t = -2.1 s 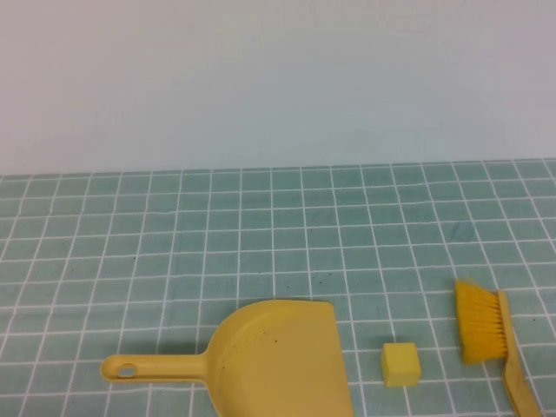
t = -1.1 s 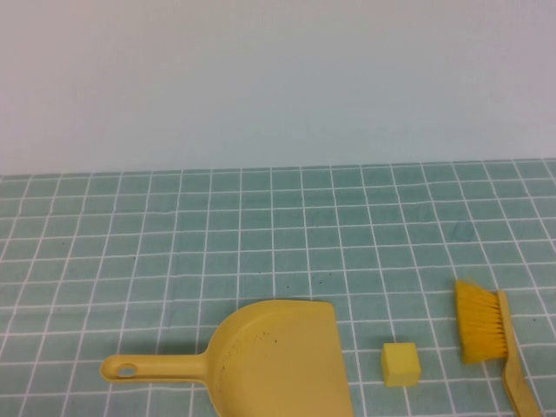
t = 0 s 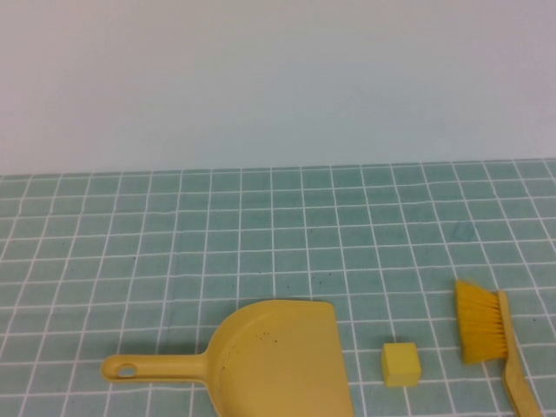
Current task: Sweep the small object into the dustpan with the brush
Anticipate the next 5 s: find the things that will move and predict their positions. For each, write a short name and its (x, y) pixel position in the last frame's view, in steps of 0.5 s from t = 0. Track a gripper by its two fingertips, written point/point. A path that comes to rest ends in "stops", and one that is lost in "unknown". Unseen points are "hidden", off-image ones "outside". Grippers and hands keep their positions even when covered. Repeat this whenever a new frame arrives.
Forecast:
robot's left gripper: outside outside outside outside outside outside outside (17, 263)/(17, 263) (148, 265)/(148, 265) (172, 273)/(172, 273) (174, 282)/(174, 282)

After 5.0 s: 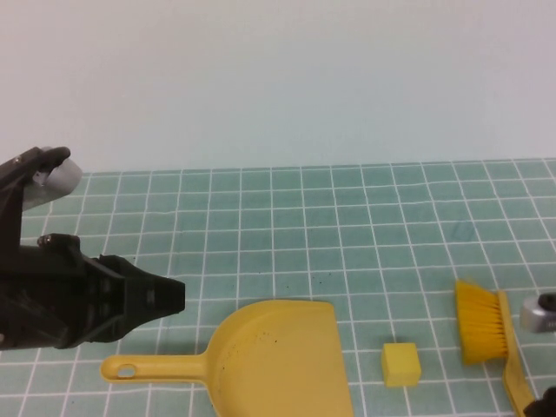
yellow hand brush: (496, 345) (496, 345) (496, 345) (496, 345) (488, 320) (475, 292) (471, 288) (469, 288) (451, 281) (428, 272) (409, 264)
robot's left gripper: (174, 282)/(174, 282) (174, 275)/(174, 275) (178, 270)/(178, 270) (188, 295)/(188, 295) (226, 250)/(240, 237) (358, 253)/(380, 211) (446, 228)/(476, 187) (491, 229)/(523, 191) (508, 212)/(508, 212) (504, 210)/(504, 210) (453, 173)/(453, 173)
robot's right gripper: outside outside outside outside outside outside outside outside outside outside (486, 321)/(517, 303)

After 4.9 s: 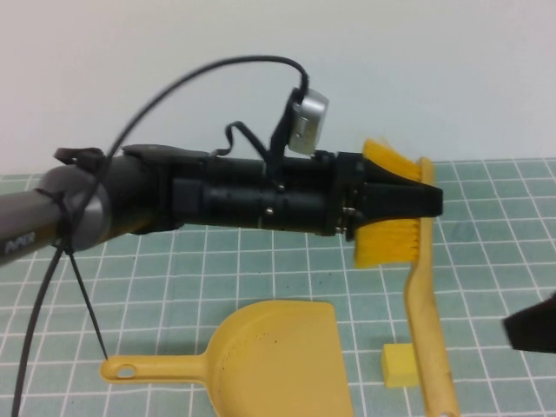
yellow dustpan: (262, 363) (262, 363) (262, 363) (262, 363) (262, 363) (262, 363) (262, 363) (262, 363) (261, 364) (257, 367) (252, 370)
yellow hand brush: (410, 265) (403, 261) (396, 256) (389, 252) (405, 207) (420, 162) (442, 136) (480, 205) (481, 313) (492, 315) (503, 316)
robot's left gripper: (458, 178)/(458, 178) (437, 160)/(437, 160) (431, 157)/(431, 157) (438, 161)/(438, 161) (470, 142)/(470, 142) (454, 206)/(470, 185) (381, 264)/(417, 254) (222, 302)/(246, 350) (167, 338)/(177, 393) (185, 339)/(191, 376) (180, 374)/(185, 391)
robot's right gripper: (510, 332)/(553, 311) (474, 223)/(485, 226) (458, 346)/(465, 332) (445, 351)/(453, 345) (416, 386)/(419, 369) (421, 391)/(422, 386) (421, 237)/(428, 235) (508, 348)/(521, 347) outside outside outside

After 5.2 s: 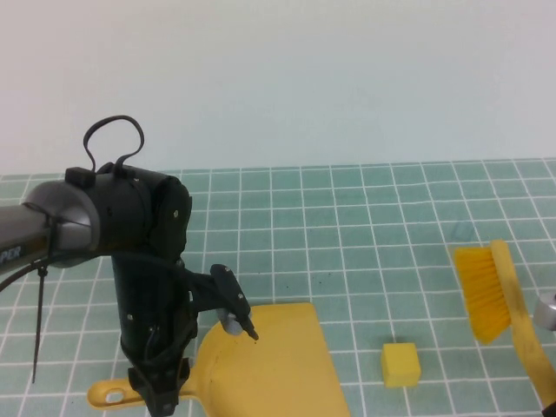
yellow dustpan: (250, 372) (284, 351) (286, 363) (258, 376) (252, 369) (264, 365) (270, 363) (268, 361) (268, 357) stops
yellow hand brush: (507, 317) (498, 337) (478, 345) (441, 348) (404, 346) (343, 351) (337, 343) (390, 326) (424, 327) (432, 331) (433, 330)
small yellow cube: (400, 364) (400, 364) (340, 365) (246, 364) (243, 360) (254, 353) (259, 350) (256, 347) (255, 342) stops
robot's left gripper: (175, 391)/(175, 391) (188, 354)/(188, 354) (192, 398)/(192, 398) (175, 411)/(175, 411) (178, 375)/(178, 375) (203, 373)/(203, 373) (195, 368)/(195, 370) (189, 357)/(195, 385) (187, 327)/(200, 362) (178, 286)/(205, 316) (159, 265)/(159, 265)
robot's right gripper: outside outside outside outside outside outside outside outside outside outside (455, 380)/(497, 368)

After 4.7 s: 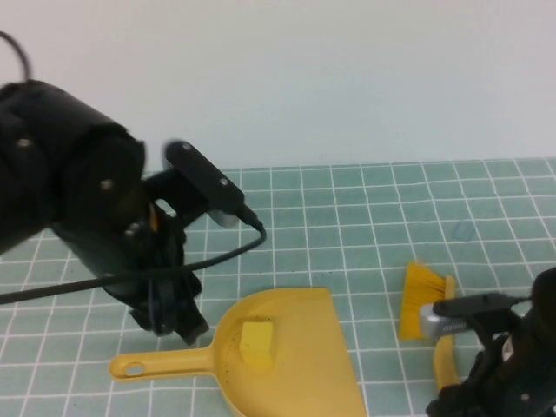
robot's left gripper: (169, 274)/(186, 292) (146, 265)/(146, 265) (110, 311)/(110, 311) (131, 342)/(131, 342) (140, 320)/(140, 320) (115, 298)/(115, 298) outside outside stops
robot's right gripper: outside (494, 354)/(534, 341) outside outside outside outside outside outside outside outside outside

